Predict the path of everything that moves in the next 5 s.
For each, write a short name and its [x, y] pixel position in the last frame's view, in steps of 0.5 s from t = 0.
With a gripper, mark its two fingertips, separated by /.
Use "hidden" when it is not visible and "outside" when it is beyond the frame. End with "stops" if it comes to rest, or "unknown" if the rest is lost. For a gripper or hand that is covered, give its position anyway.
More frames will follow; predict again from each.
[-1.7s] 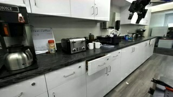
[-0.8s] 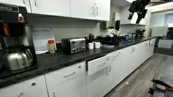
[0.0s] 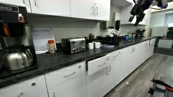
gripper: [135, 26]/[130, 22] [128, 37]/[129, 34] [123, 46]/[125, 45] [121, 49]/[123, 48] [121, 49]/[123, 48] [121, 49]/[125, 48] [117, 57]/[122, 58] [112, 65]/[118, 68] [108, 66]/[115, 69] [107, 64]/[113, 68] [106, 64]/[112, 67]

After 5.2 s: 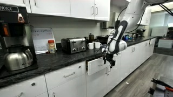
gripper: [105, 64]/[111, 68] [103, 63]/[109, 67] [103, 63]/[109, 67] [103, 63]/[109, 67] [103, 62]/[108, 66] [104, 61]/[109, 66] [102, 60]/[107, 66] [102, 62]/[107, 67] [103, 64]/[108, 69] [102, 64]/[107, 69] [103, 66]/[108, 72]

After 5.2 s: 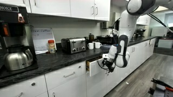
gripper: [103, 67]/[109, 72] [104, 68]/[110, 73] [106, 68]/[112, 73] [107, 68]/[113, 74] [107, 59]/[112, 65] [106, 53]/[111, 59] [102, 52]/[107, 57] [103, 57]/[108, 63] [103, 60]/[108, 65] [101, 63]/[107, 67] [102, 63]/[108, 67]

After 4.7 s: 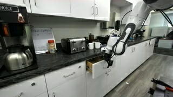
white-fronted wooden drawer: [101, 66] [102, 66] [103, 67] [104, 68] [106, 69] [107, 69] stops
gripper: [102, 63]/[107, 67] [103, 63]/[109, 67] [106, 65]/[112, 68] [108, 66]/[114, 69] [110, 67]/[117, 69] [112, 68]/[120, 69] [112, 66]/[120, 67] [105, 59]/[112, 62] [104, 53]/[110, 56] [105, 45]/[108, 49] [103, 40]/[104, 44]

